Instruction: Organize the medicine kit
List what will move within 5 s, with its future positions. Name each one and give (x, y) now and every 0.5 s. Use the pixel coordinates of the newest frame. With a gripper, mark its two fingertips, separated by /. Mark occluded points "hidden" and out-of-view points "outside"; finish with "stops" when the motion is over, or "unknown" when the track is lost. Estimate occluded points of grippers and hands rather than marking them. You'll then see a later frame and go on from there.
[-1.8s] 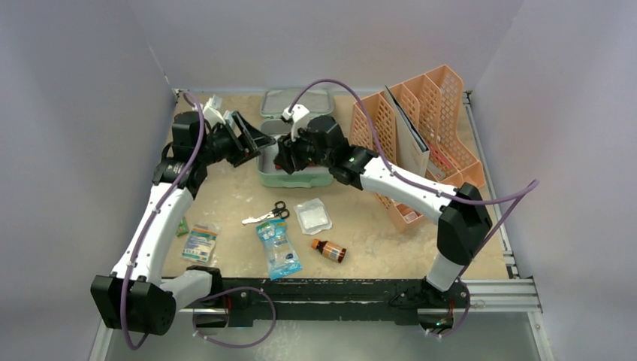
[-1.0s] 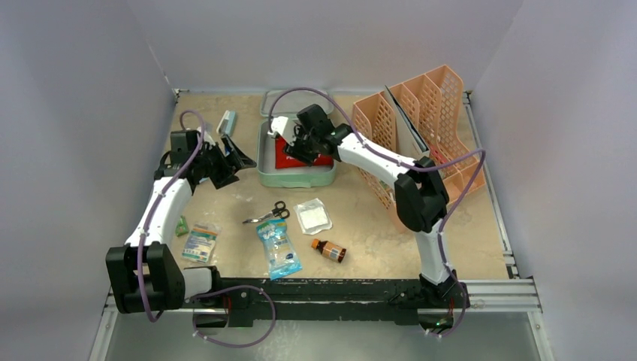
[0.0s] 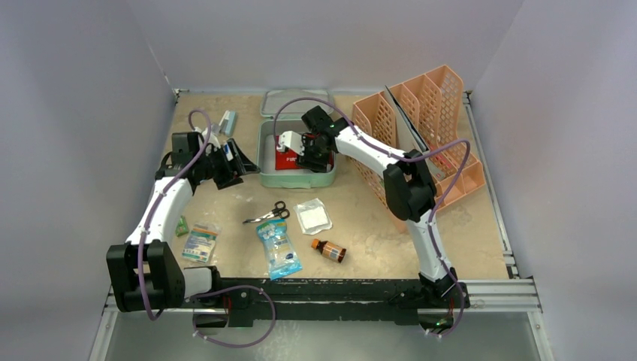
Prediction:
robot's left gripper: (243, 178)/(259, 169) (243, 178)/(258, 169) (241, 179)/(257, 170) (236, 182)/(254, 172) (234, 183)/(252, 174) (234, 184)/(251, 174) (230, 175)/(249, 166) (232, 178)/(250, 171) (228, 178)/(247, 172) stops
robot's right gripper: (314, 172)/(315, 157) (316, 173)/(317, 162) (302, 155)/(306, 145) (284, 161)/(293, 150) (293, 173)/(300, 163) (294, 171)/(302, 160) (289, 155)/(302, 141) (320, 198)/(332, 183) (314, 242)/(324, 225) (310, 249)/(318, 235) (311, 247)/(318, 236)

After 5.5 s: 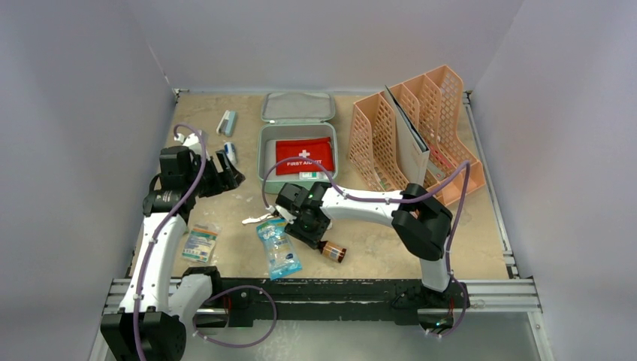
brown bottle with orange cap: (329, 250) (314, 233) (298, 217) (276, 172) (268, 158) (270, 157) (272, 155) (274, 157) (279, 171) (280, 180) (277, 185)
robot's left gripper: (223, 182)/(243, 177) (223, 183)/(243, 177) (236, 178)/(253, 173) (254, 172)/(265, 168) (259, 154)/(264, 154) (266, 160)/(269, 160) (268, 167)/(271, 166) (268, 172)/(271, 171) (272, 187)/(276, 184) (275, 192)/(279, 189) (275, 195)/(279, 192)
robot's right gripper: (314, 247)/(319, 236) (314, 246)/(317, 239) (284, 202)/(290, 197) (272, 144)/(279, 145) (274, 136)/(279, 140) (275, 128)/(279, 132) (281, 137)/(287, 141) (296, 159)/(313, 146) (303, 170)/(308, 140) (289, 201)/(281, 172) (284, 195)/(277, 174)

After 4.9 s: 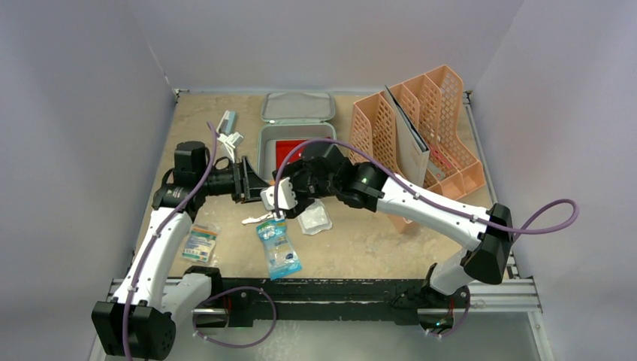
brown bottle with orange cap: (277, 185) (277, 185) (277, 185) hidden hidden (276, 162) (277, 163) (281, 170) (284, 172) (286, 179) (286, 179)
robot's left gripper: (275, 194)/(279, 192) (275, 194)/(279, 192) (274, 194)/(279, 192) (274, 194)/(279, 192) (249, 175)/(262, 169) (234, 179)/(250, 170) (230, 183)/(248, 177) stops
robot's right gripper: (285, 195)/(277, 174) (282, 190)/(277, 176) (283, 192)/(277, 175) (281, 191)/(276, 176) (281, 187)/(279, 171) (280, 173)/(283, 159) (273, 172)/(277, 160) (279, 177)/(283, 166) (282, 178)/(285, 167) stops

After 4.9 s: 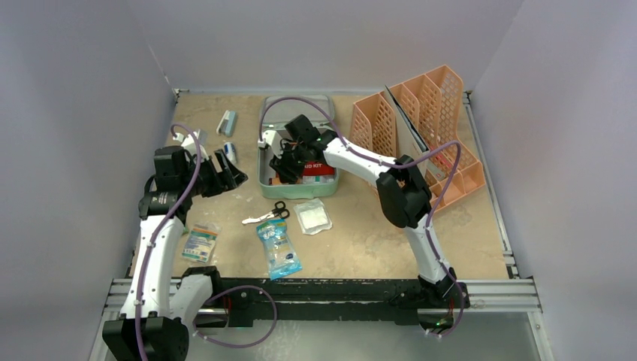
blue and clear plastic packet: (279, 248) (279, 248) (279, 248) (279, 248) (279, 248) (280, 248) (280, 248) (284, 252) (297, 222) (304, 179) (306, 151)
robot's left gripper: (228, 182)/(246, 176) (240, 184)/(254, 176) (238, 184)/(252, 176) (225, 189)/(242, 179) (213, 193)/(232, 185) stops
robot's right gripper: (281, 181)/(284, 171) (282, 181)/(285, 171) (281, 166)/(286, 158) (280, 170)/(289, 165) (266, 227)/(276, 219) (272, 235)/(283, 227) (277, 235)/(282, 232) (278, 237)/(278, 237) (287, 211)/(287, 211) (293, 158)/(293, 158) (300, 140)/(300, 140)

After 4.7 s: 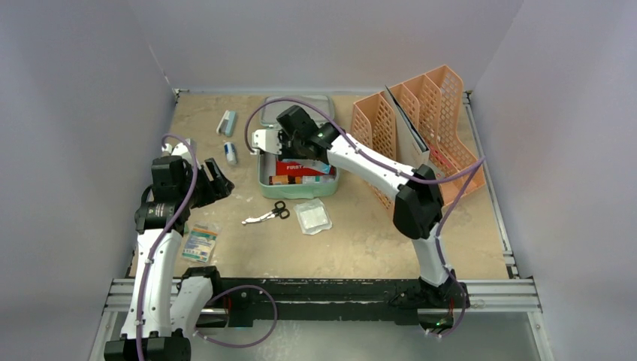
white and blue bandage roll: (230, 153) (230, 153) (230, 153) (230, 153) (230, 153) (230, 153) (230, 153) (230, 153) (230, 154) (231, 156) (245, 152)
robot's left gripper: (212, 192)/(232, 184) (213, 192)/(232, 185) (214, 193)/(234, 185) (214, 193)/(234, 185) (211, 193)/(232, 185) (198, 199)/(220, 188) (211, 166)/(229, 157) (220, 154)/(233, 148) (224, 156)/(236, 151) (228, 157)/(235, 154) (231, 151)/(236, 148)
robot's right gripper: (295, 147)/(295, 146) (298, 143)/(298, 143) (293, 146)/(293, 146) (296, 149)/(296, 148) (298, 154)/(295, 142) (291, 133)/(298, 110) (305, 147)/(328, 124) (314, 168)/(338, 152) (310, 176)/(334, 161) stops

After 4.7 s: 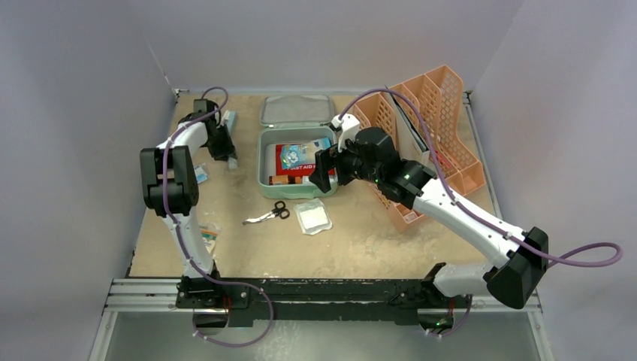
white and blue bandage roll: (232, 158) (255, 148) (271, 153) stops
robot's left gripper: (230, 159)/(236, 156) (241, 135)/(246, 133) (275, 152)/(280, 151) (270, 157)/(276, 156) (269, 153)/(277, 152) (268, 152)/(278, 151) (258, 141)/(273, 139) (203, 159)/(224, 147) (184, 202)/(196, 182) (186, 221)/(195, 202) (178, 224)/(183, 203)

